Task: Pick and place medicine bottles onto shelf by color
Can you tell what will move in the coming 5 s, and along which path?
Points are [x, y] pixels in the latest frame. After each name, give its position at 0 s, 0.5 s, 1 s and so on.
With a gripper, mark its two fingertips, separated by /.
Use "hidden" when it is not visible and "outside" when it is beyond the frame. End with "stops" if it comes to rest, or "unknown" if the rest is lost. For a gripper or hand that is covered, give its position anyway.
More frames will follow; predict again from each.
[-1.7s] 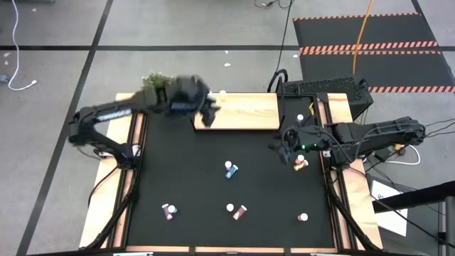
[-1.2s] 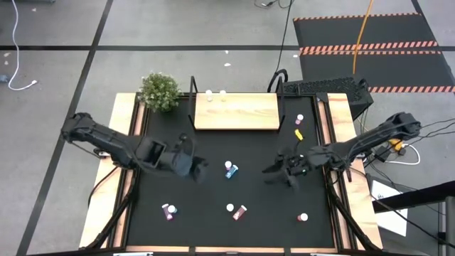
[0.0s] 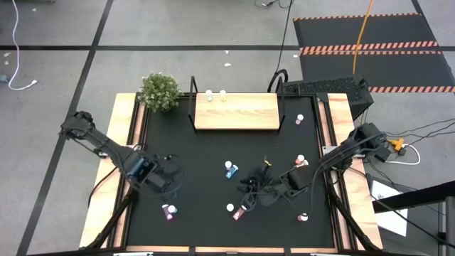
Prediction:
teal medicine bottle: [173, 210] [173, 210] [173, 210] [173, 210] [173, 210] [175, 206] [190, 167] [212, 107] hidden hidden hidden
left gripper: [177, 192]/[181, 181] [172, 209]/[179, 199] [169, 215]/[177, 205] [170, 215]/[176, 206] [171, 214]/[176, 207] [175, 209]/[178, 203] [191, 171]/[192, 164] [215, 110]/[211, 104] [214, 108]/[209, 103] [214, 105]/[208, 101] [213, 103]/[206, 100]
right gripper: [237, 191]/[239, 181] [240, 192]/[244, 183] [240, 193]/[244, 184] [241, 196]/[244, 187] [241, 196]/[244, 187] [242, 195]/[245, 186] [252, 183]/[255, 174] [268, 163]/[270, 154] [270, 157]/[271, 147] [271, 151]/[271, 141] [273, 144]/[272, 134]

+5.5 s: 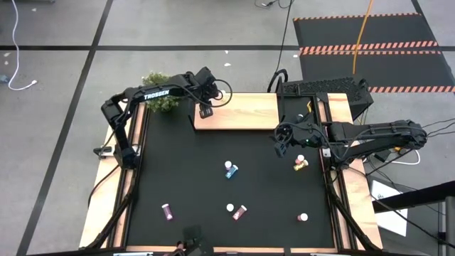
left gripper: [213, 105]/[206, 102] [213, 106]/[206, 103] [214, 107]/[205, 103] [215, 100]/[205, 95] [211, 110]/[207, 100] [211, 142]/[210, 132] [214, 149]/[214, 138] [217, 155]/[218, 144] [217, 160]/[219, 148] [208, 159]/[210, 148] [201, 166]/[204, 155]
right gripper: [273, 145]/[271, 136] [272, 145]/[270, 136] [272, 146]/[269, 137] [271, 146]/[269, 137] [264, 143]/[267, 135] [268, 154]/[271, 146] [281, 171]/[283, 162] [293, 188]/[295, 178] [299, 200]/[300, 189] [276, 189]/[278, 179] [253, 188]/[259, 178]

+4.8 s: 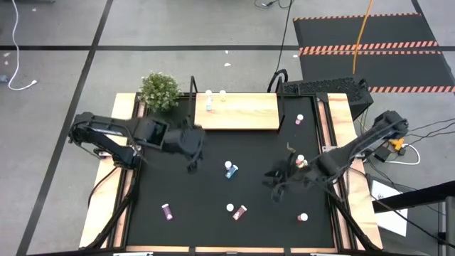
yellow medicine bottle: [230, 208] [230, 208] [230, 208] [230, 208] [230, 204] [234, 188] [236, 180] [238, 178] [239, 176] [239, 176] [240, 171]
left gripper: [203, 158]/[205, 147] [199, 178]/[203, 168] [193, 195]/[198, 185] [195, 195]/[200, 185] [201, 194]/[205, 183] [218, 189]/[222, 175] [229, 186]/[232, 172] [236, 183]/[238, 171] [240, 181]/[241, 171] [240, 179]/[241, 173] [241, 175]/[242, 169]
right gripper: [262, 183]/[264, 174] [241, 195]/[250, 184] [237, 203]/[235, 196] [235, 207]/[231, 201] [234, 208]/[229, 202] [235, 193]/[233, 186] [237, 185]/[236, 178] [238, 182]/[237, 176] [239, 181]/[238, 174] [239, 181]/[238, 173] [241, 180]/[242, 168]

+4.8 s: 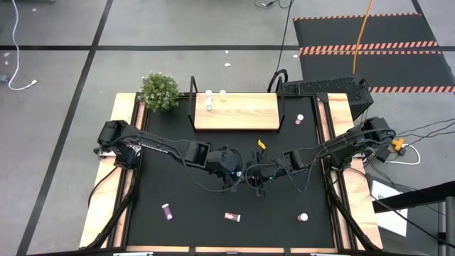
yellow medicine bottle: [239, 175] [240, 168] hidden hidden hidden hidden hidden hidden hidden [224, 107] hidden
left gripper: [240, 178]/[241, 172] [241, 161]/[240, 154] [233, 113]/[231, 107] [228, 101]/[223, 97] [227, 108]/[222, 103] [227, 108]/[222, 104] [227, 108]/[222, 104] [227, 109]/[221, 103] [229, 109]/[220, 102] [228, 100]/[218, 93] [238, 105]/[231, 95]
right gripper: [238, 182]/[238, 171] [248, 174]/[249, 163] [263, 160]/[265, 149] [264, 146]/[268, 136] [265, 141]/[270, 132] [265, 141]/[270, 132] [266, 140]/[271, 132] [267, 140]/[271, 130] [270, 139]/[272, 128] [273, 135]/[276, 125] [280, 139]/[283, 132]

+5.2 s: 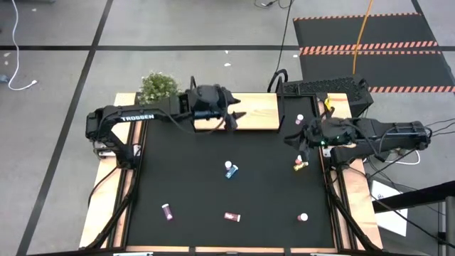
left gripper: [247, 113]/[241, 100] [242, 138]/[237, 125] [235, 154]/[232, 140] [220, 119]/[213, 108] [217, 97]/[211, 86] [212, 93]/[206, 82] [210, 95]/[204, 84] [213, 90]/[210, 77] [214, 88]/[210, 75] stops
right gripper: [284, 142]/[286, 137] [290, 154]/[293, 144] [294, 163]/[298, 150] [290, 159]/[297, 148] [291, 135]/[297, 125] [290, 129]/[297, 117] [290, 130]/[300, 118] [292, 127]/[303, 118] [294, 124]/[301, 119] [294, 124]/[301, 119] [293, 121]/[300, 116]

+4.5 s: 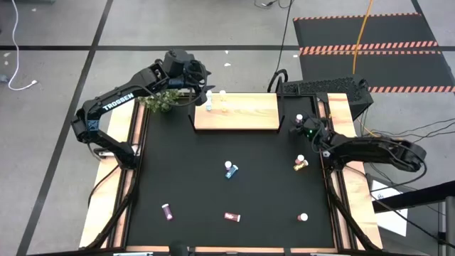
pink medicine bottle: [299, 119] [298, 116] [296, 113] [303, 96] [294, 102] [276, 118] [260, 135] [258, 137] [258, 136] [258, 135] hidden
left gripper: [215, 86]/[211, 73] [214, 85]/[210, 72] [213, 85]/[209, 71] [219, 93]/[215, 79] [239, 109]/[236, 95] [255, 126]/[253, 114] [261, 139]/[261, 127] [260, 140]/[260, 132] [259, 139]/[259, 132] [259, 138]/[259, 131] [252, 122]/[251, 116]
right gripper: [294, 124]/[301, 119] [293, 121]/[300, 116] [292, 117]/[299, 113] [299, 101]/[305, 96] [291, 106]/[296, 101] [274, 123]/[277, 117] [259, 138]/[260, 132] [257, 140]/[257, 134] [257, 140]/[257, 133] [256, 141]/[257, 130] [260, 130]/[264, 118]

